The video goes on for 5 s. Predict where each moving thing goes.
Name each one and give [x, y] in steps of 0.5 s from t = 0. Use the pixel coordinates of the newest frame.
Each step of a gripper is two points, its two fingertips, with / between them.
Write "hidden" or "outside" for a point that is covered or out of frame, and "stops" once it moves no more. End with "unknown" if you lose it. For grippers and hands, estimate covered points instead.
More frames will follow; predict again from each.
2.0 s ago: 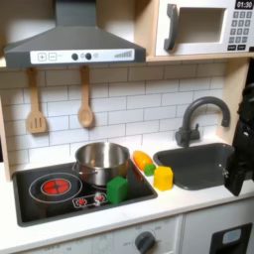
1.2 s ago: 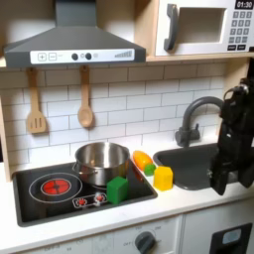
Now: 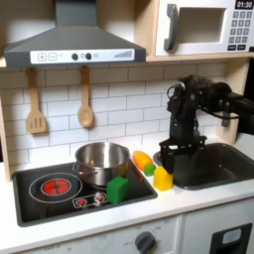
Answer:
gripper: [170, 170]/[190, 166] [166, 170]/[185, 167] [161, 173]/[180, 170] [156, 184]/[175, 180] [158, 180]/[177, 176] [157, 178]/[176, 174] [154, 179]/[173, 175] [154, 183]/[173, 178] [155, 185]/[174, 180] [159, 181]/[176, 176] [159, 180]/[175, 174]

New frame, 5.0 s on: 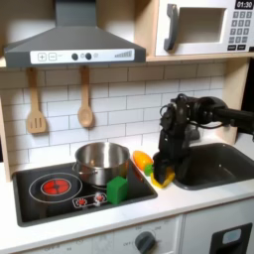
gripper: [159, 180]/[175, 174] [156, 180]/[172, 174] [155, 180]/[171, 174] [153, 185]/[168, 178] [151, 183]/[167, 176] [150, 180]/[168, 173] [152, 179]/[171, 172] [153, 177]/[172, 170] [151, 170]/[171, 165] [152, 172]/[171, 168] [152, 177]/[171, 172]

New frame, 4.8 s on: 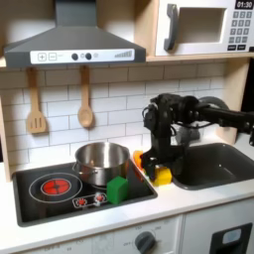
yellow block: [160, 176] [159, 176] [159, 175] [159, 175] [160, 175] [161, 175] [161, 175] [162, 177] [164, 169] [152, 156] [136, 147]
gripper: [152, 177]/[172, 171] [149, 179]/[169, 174] [151, 176]/[171, 171] [152, 173]/[171, 169] [151, 173]/[170, 169] [153, 177]/[172, 173] [151, 177]/[170, 173] [150, 178]/[167, 175] [156, 174]/[171, 171] [142, 159]/[158, 155] [125, 150]/[141, 145]

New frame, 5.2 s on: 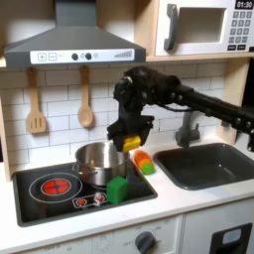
yellow block: [130, 143] [121, 143] [114, 147] [109, 149] [107, 156] [109, 160] [109, 167] stops
gripper: [120, 146]/[136, 141] [110, 145]/[125, 139] [105, 152]/[120, 145] [98, 150]/[114, 144] [98, 158]/[113, 151] [101, 162]/[116, 156] [100, 164]/[119, 156] [101, 159]/[120, 151] [110, 144]/[130, 137] [126, 141]/[145, 135] [143, 147]/[162, 142]

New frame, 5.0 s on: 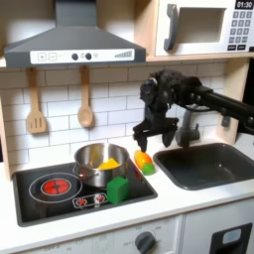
toy carrot: [144, 162] [144, 162] [144, 162] [145, 162] [145, 162] [145, 162] [147, 162] [149, 162] [144, 158] [137, 152] [130, 147]
gripper: [143, 147]/[162, 142] [149, 152]/[168, 148] [142, 161]/[160, 156] [137, 166]/[156, 160] [135, 161]/[153, 156] [136, 159]/[154, 155] [137, 162]/[154, 158] [140, 162]/[152, 159] [142, 147]/[155, 145] [130, 144]/[144, 139] [119, 147]/[132, 141]

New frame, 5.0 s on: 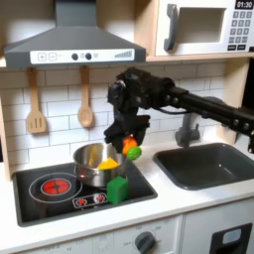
toy carrot: [130, 147] [121, 149] [111, 152] [108, 154] [109, 154] [104, 159] [94, 167] stops
gripper: [119, 147]/[132, 141] [110, 151]/[124, 144] [101, 154]/[114, 146] [91, 151]/[104, 143] [99, 154]/[112, 146] [97, 156]/[115, 146] [100, 144]/[119, 135] [103, 142]/[121, 132] [103, 142]/[121, 132] [105, 142]/[124, 133] [112, 156]/[131, 145]

